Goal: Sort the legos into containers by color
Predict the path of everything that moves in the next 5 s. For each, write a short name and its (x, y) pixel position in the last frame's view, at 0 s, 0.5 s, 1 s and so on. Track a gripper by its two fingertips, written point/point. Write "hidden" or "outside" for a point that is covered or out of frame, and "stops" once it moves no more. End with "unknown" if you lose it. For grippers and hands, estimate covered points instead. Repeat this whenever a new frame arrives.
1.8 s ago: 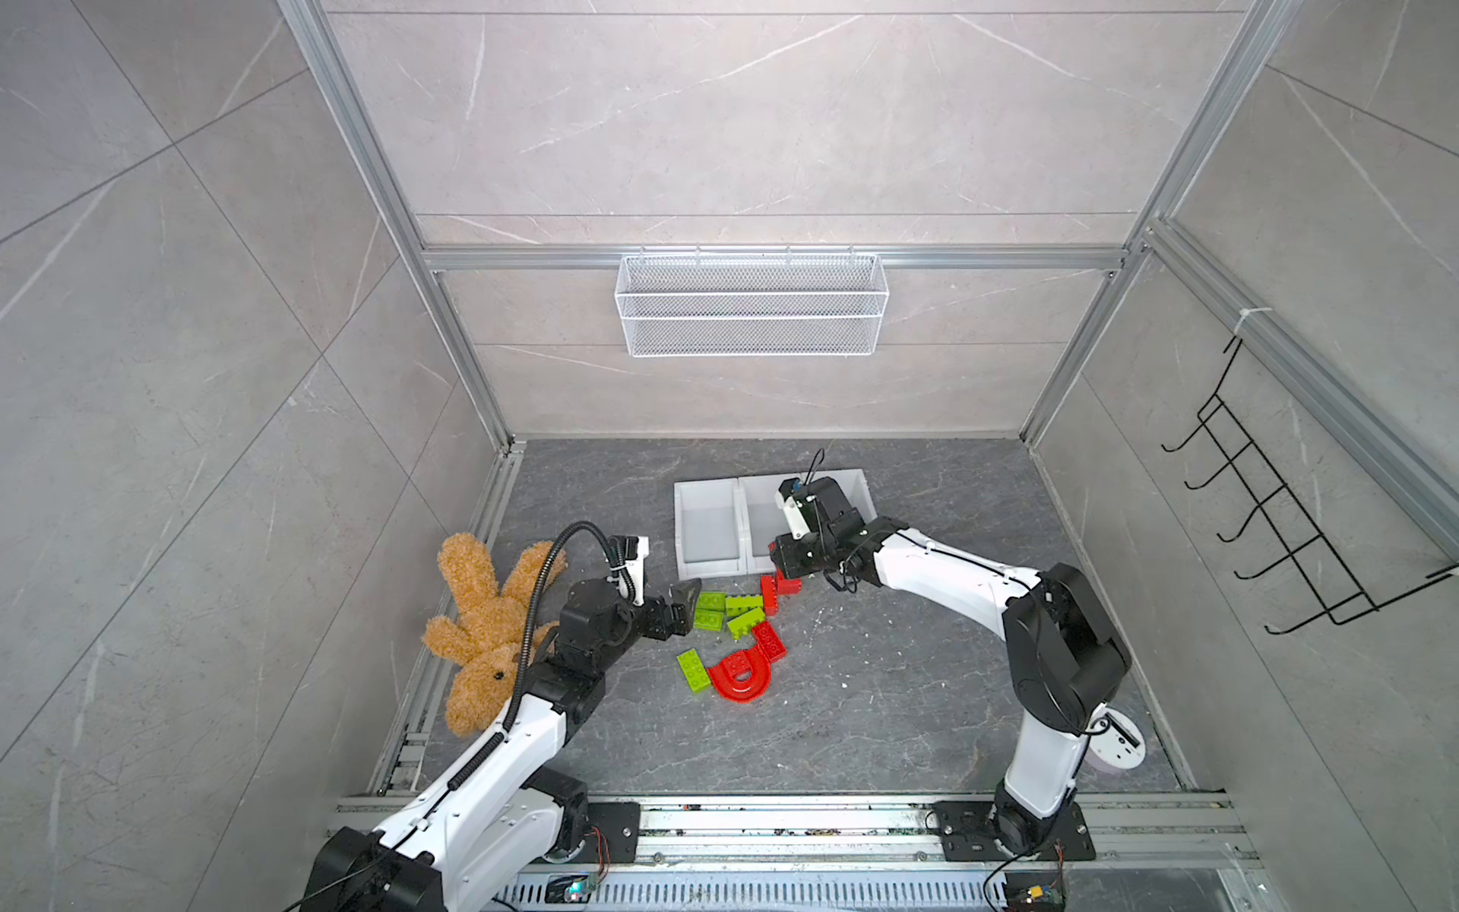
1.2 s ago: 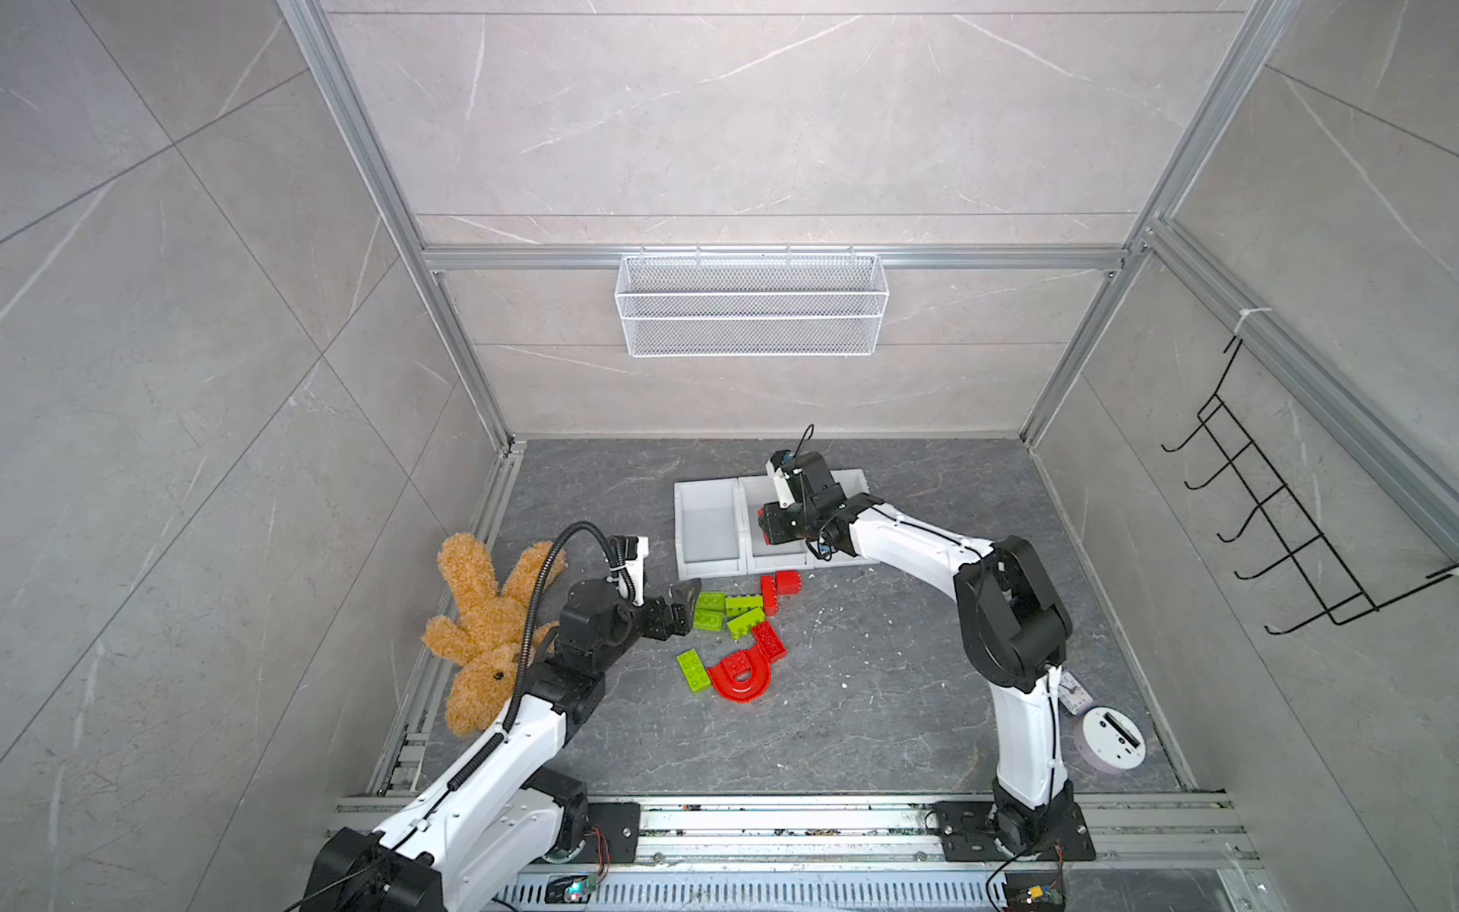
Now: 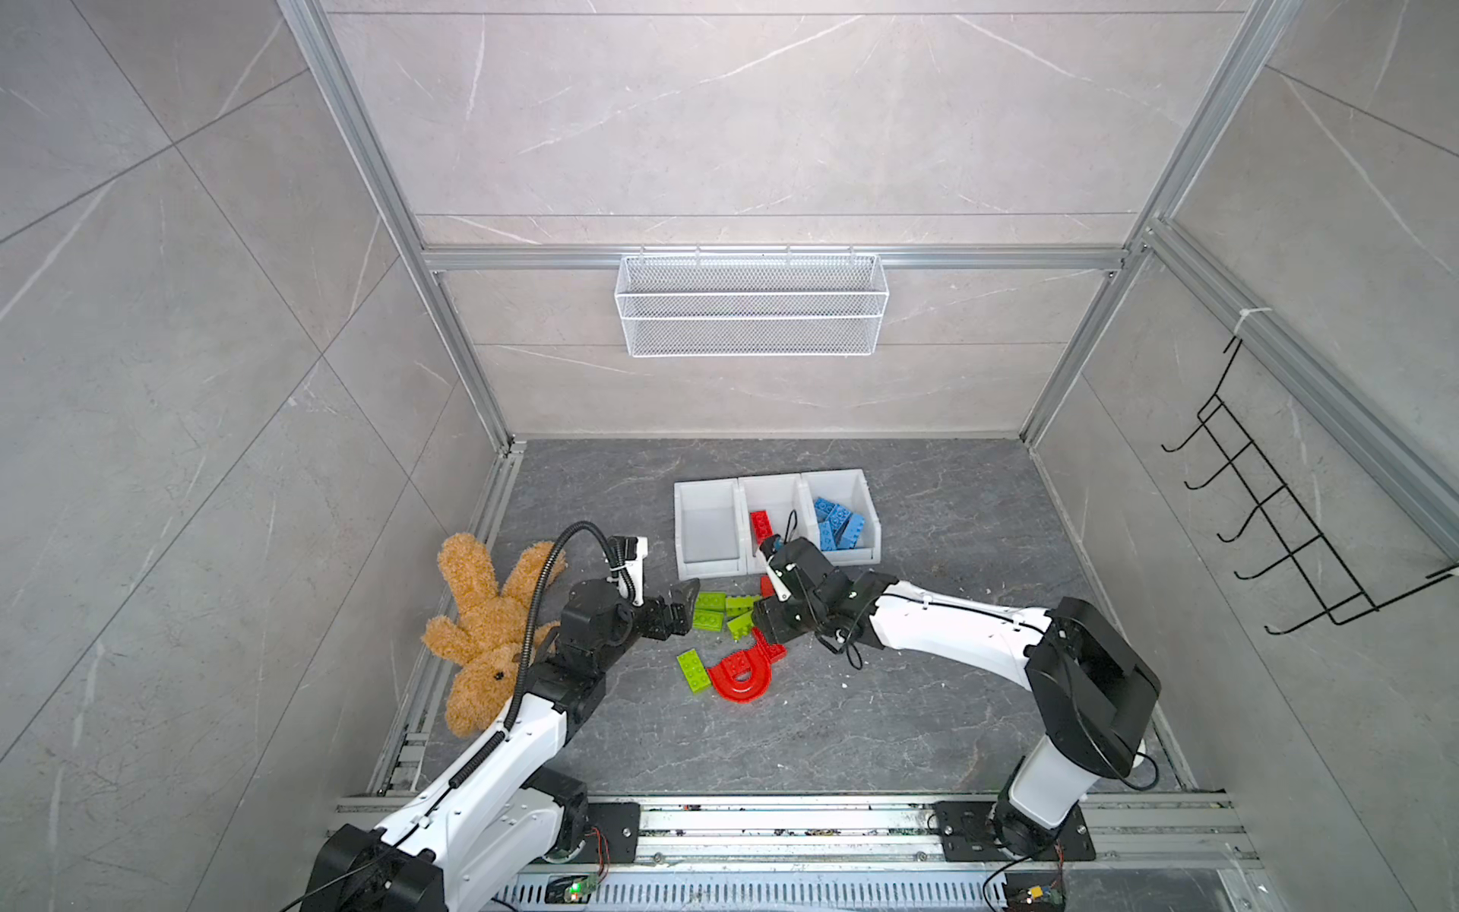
red lego brick: (768, 641) (768, 641) (766, 641) hidden hidden hidden hidden hidden (778, 536) (780, 536) hidden
right gripper: (752, 611)/(766, 643) (761, 627)/(775, 659) (759, 638)/(770, 668) (755, 637)/(767, 662) (755, 629)/(766, 654) (758, 610)/(769, 635) (763, 588)/(773, 613) (765, 548)/(773, 573) (760, 514)/(767, 540) (750, 497)/(759, 529) (743, 600)/(761, 629)

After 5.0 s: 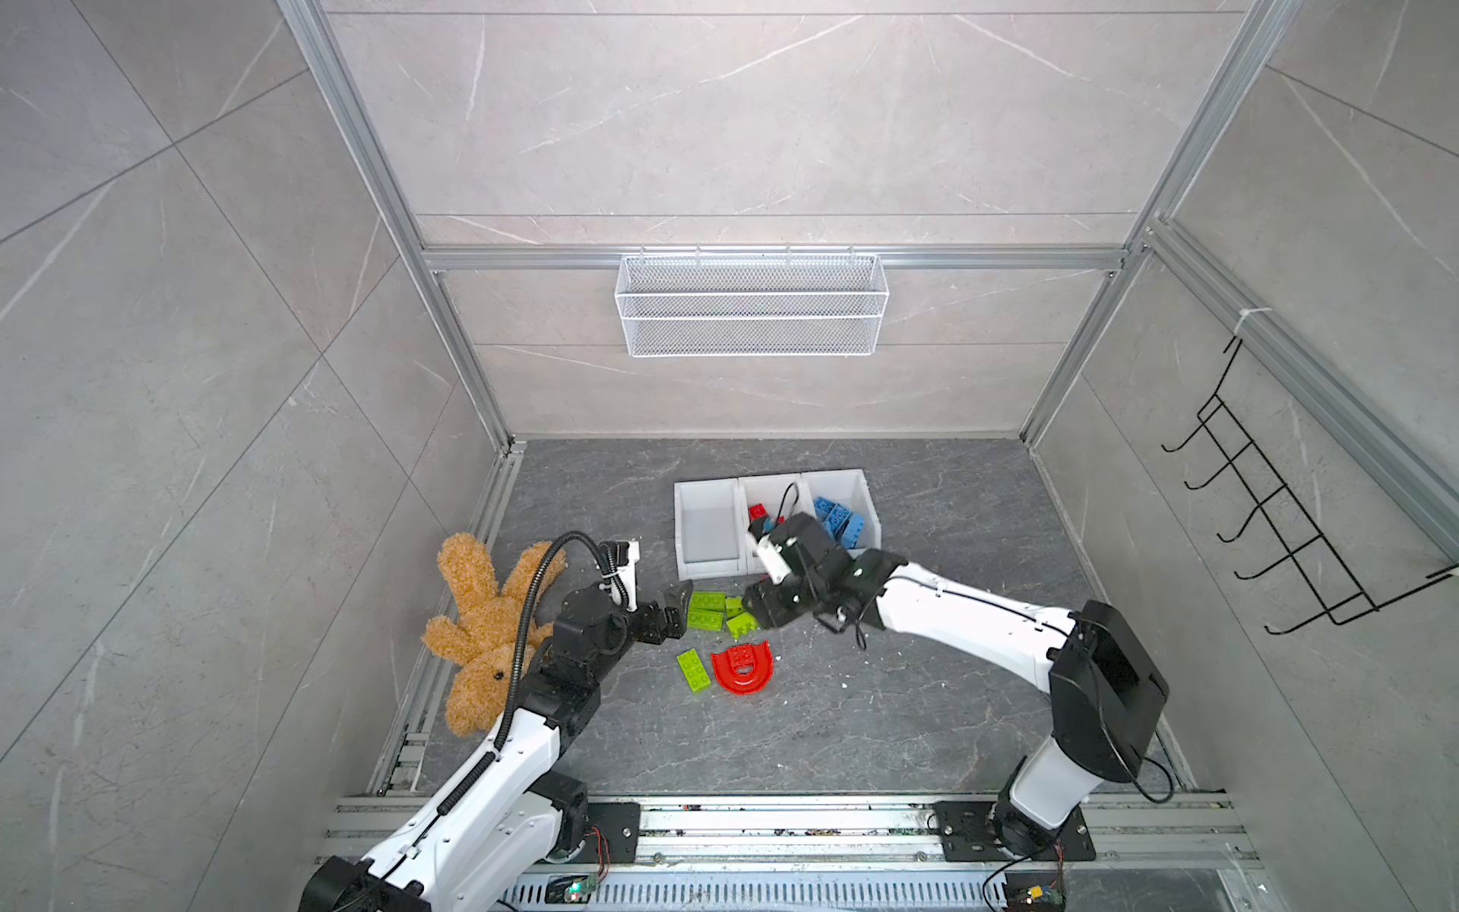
right gripper: (743, 600)/(761, 629) (729, 652)/(750, 684) (723, 659)/(741, 691) (723, 661)/(736, 689) (729, 659)/(743, 686) (745, 645)/(761, 673) (773, 652)/(780, 682) (771, 648)/(778, 678) (770, 640)/(775, 670) (772, 632)/(778, 663) (760, 632)/(769, 664)

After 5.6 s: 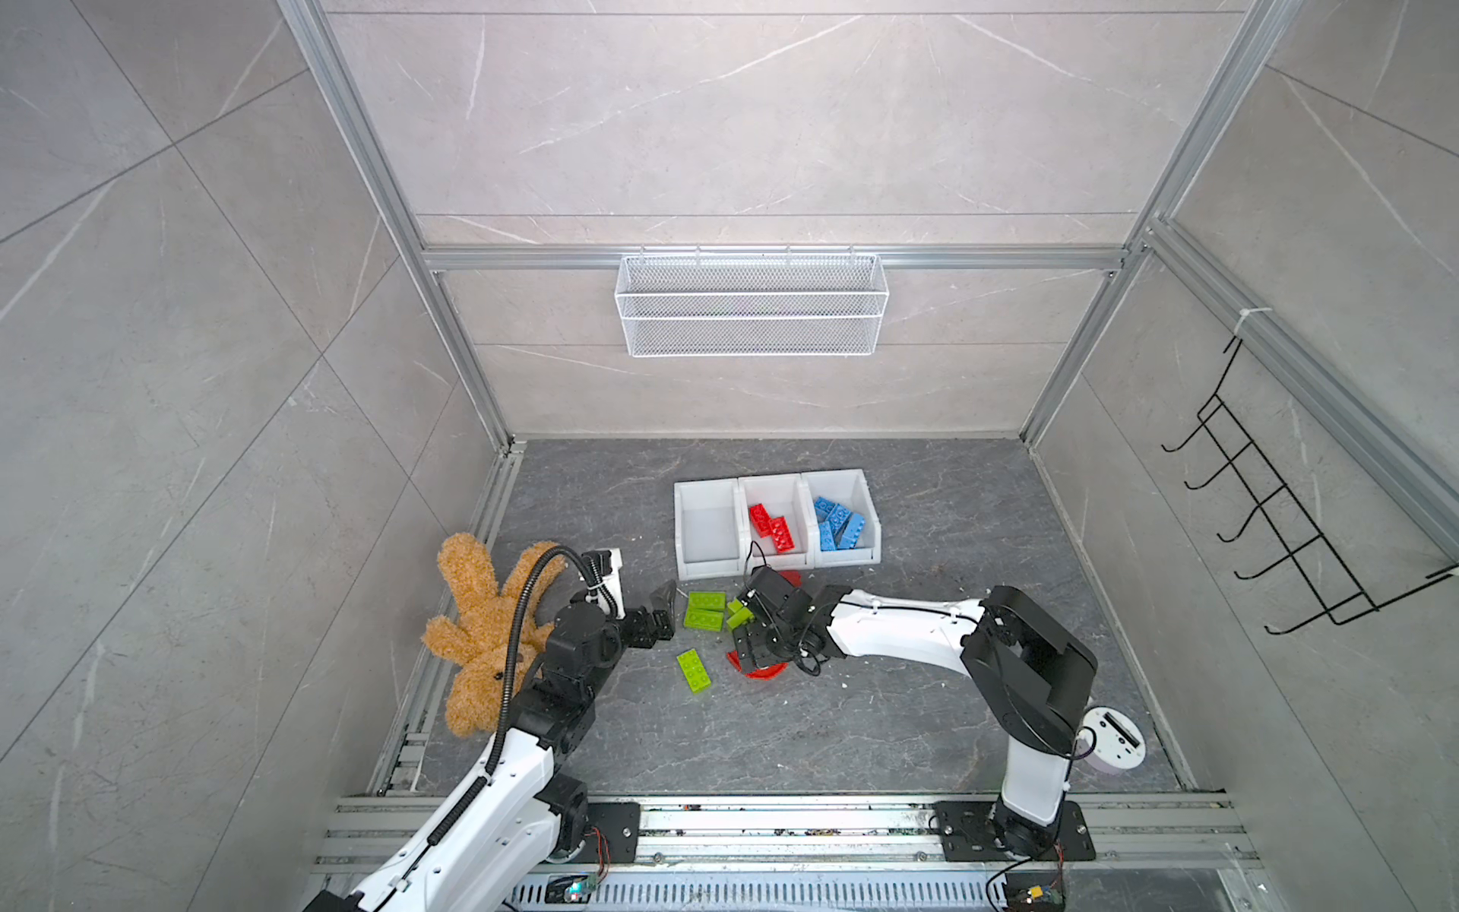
red arch lego piece: (759, 654) (764, 650) (787, 591) (837, 616) (837, 616) (837, 615) (836, 611) (819, 586) (782, 534) stops
right gripper: (734, 638)/(748, 670) (750, 643)/(761, 668) (768, 568)/(777, 593) (791, 556)/(800, 588) (794, 585)/(807, 617) (797, 603)/(812, 634) (795, 602)/(809, 631) (779, 576)/(792, 604) (750, 518)/(761, 547) (736, 508)/(750, 543) (744, 536)/(756, 569)

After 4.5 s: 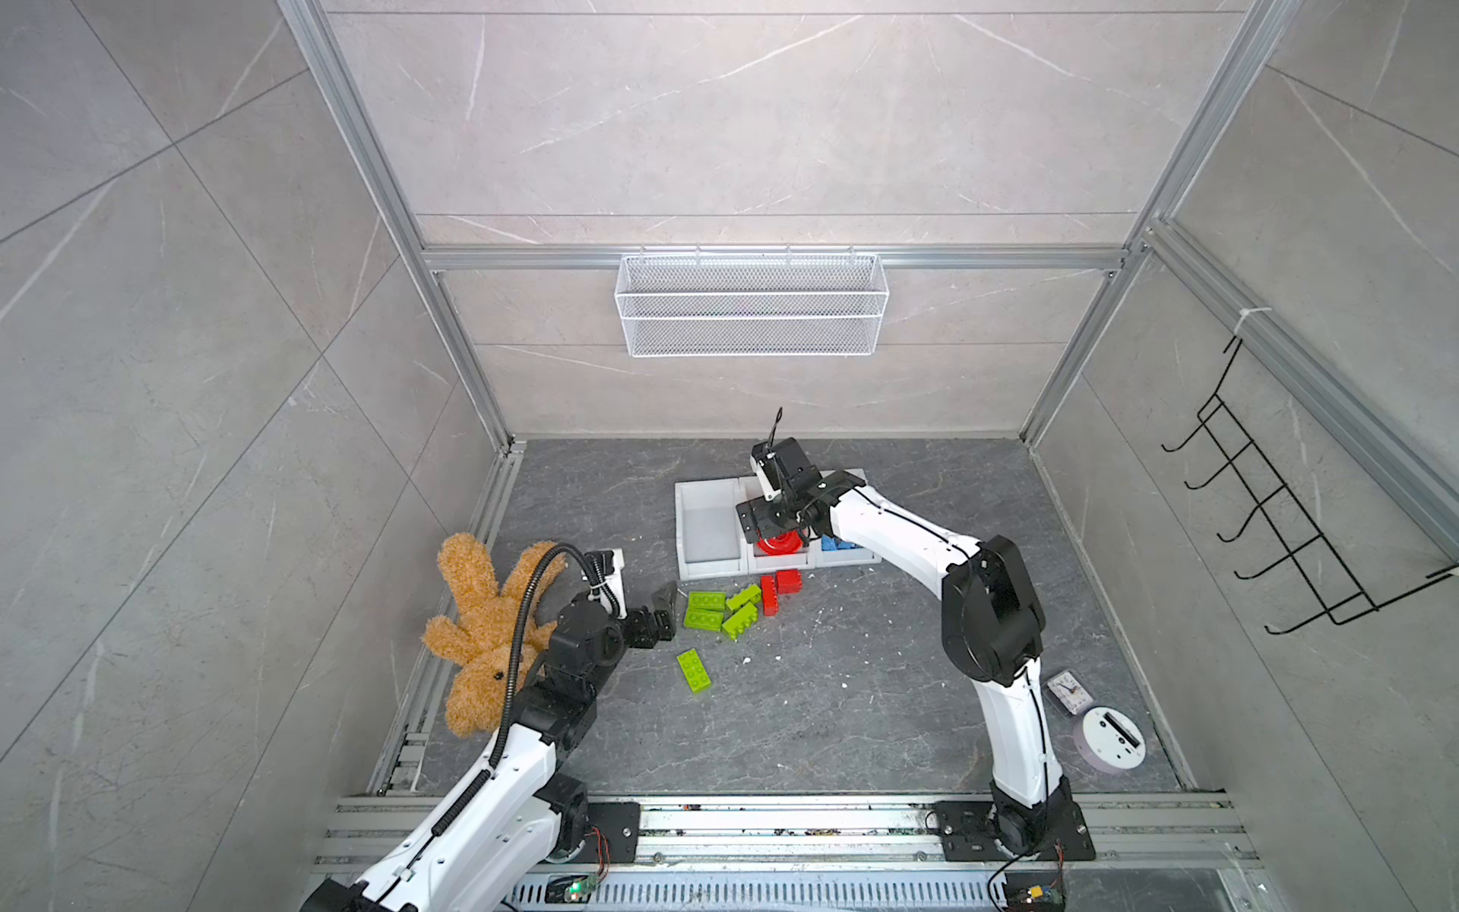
long red lego brick: (768, 593) hidden hidden hidden hidden (768, 568) (759, 530) stops
right gripper: (736, 508)/(750, 543) (744, 536)/(756, 569) (752, 563)/(762, 596) (759, 591)/(768, 622) (760, 579)/(769, 608) (761, 568)/(770, 593) (750, 521)/(757, 545) (752, 511)/(761, 541) (772, 532)/(779, 564) (782, 584)/(789, 616) (774, 578)/(781, 610)

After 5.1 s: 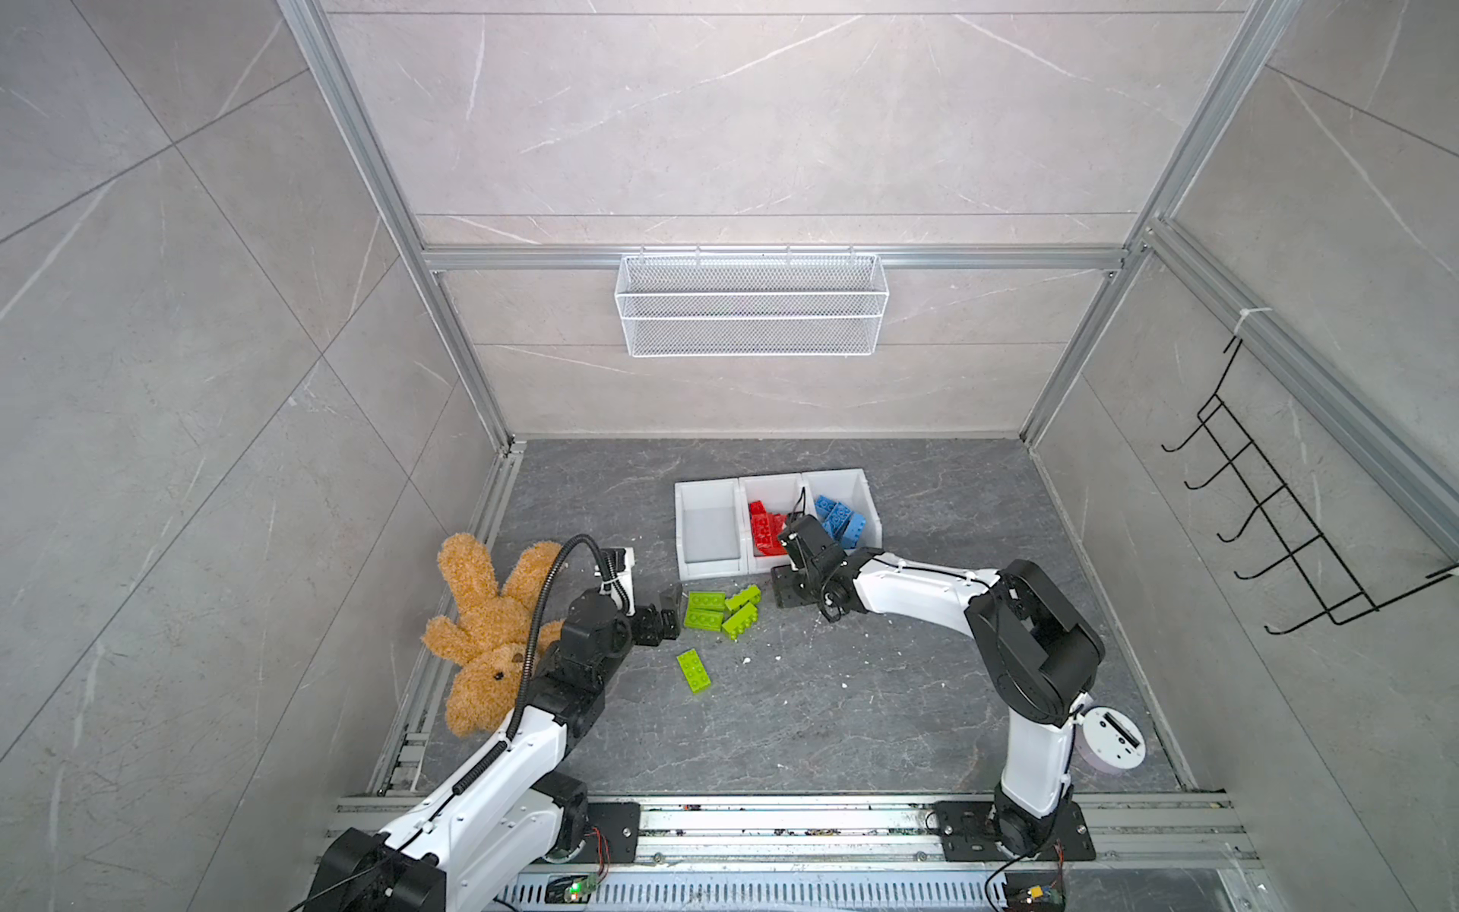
right gripper: (773, 577)/(780, 606) (773, 574)/(780, 601) (770, 558)/(777, 583) (761, 508)/(768, 534) (758, 510)/(767, 544) (735, 566)/(754, 595) (720, 635)/(741, 663) (719, 627)/(739, 656) (720, 625)/(741, 652) (712, 611)/(731, 637) (695, 569)/(712, 596)

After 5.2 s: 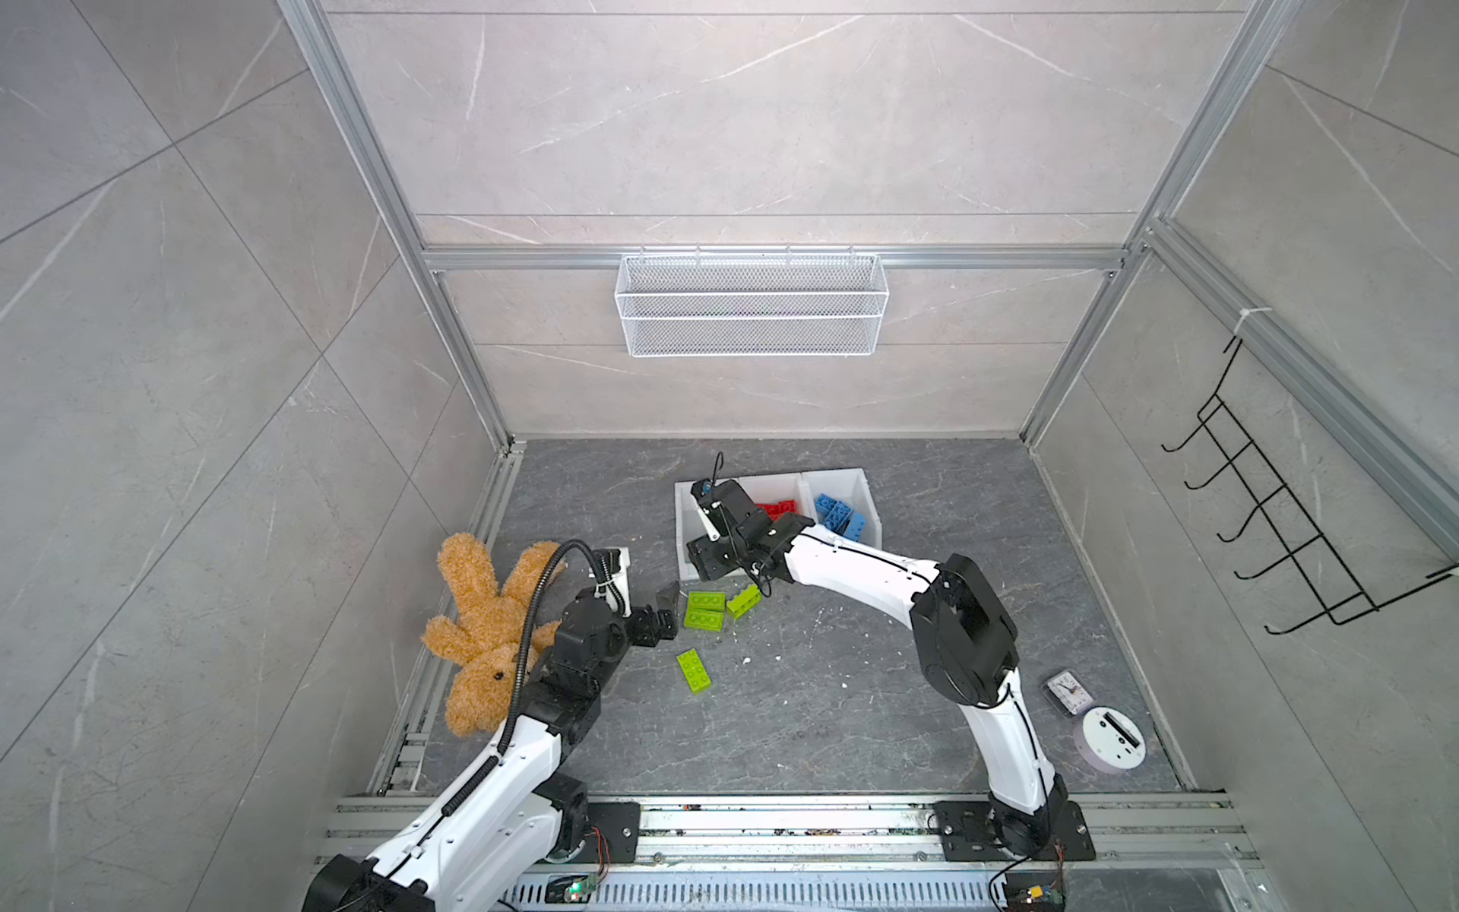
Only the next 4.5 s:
right gripper: (689, 552)/(704, 579) (684, 543)/(700, 575) (702, 570)/(720, 602) (719, 589)/(737, 619) (717, 600)/(735, 630) (721, 604)/(738, 630) (711, 583)/(725, 608) (695, 556)/(709, 581) (689, 540)/(702, 567) (684, 536)/(700, 570)

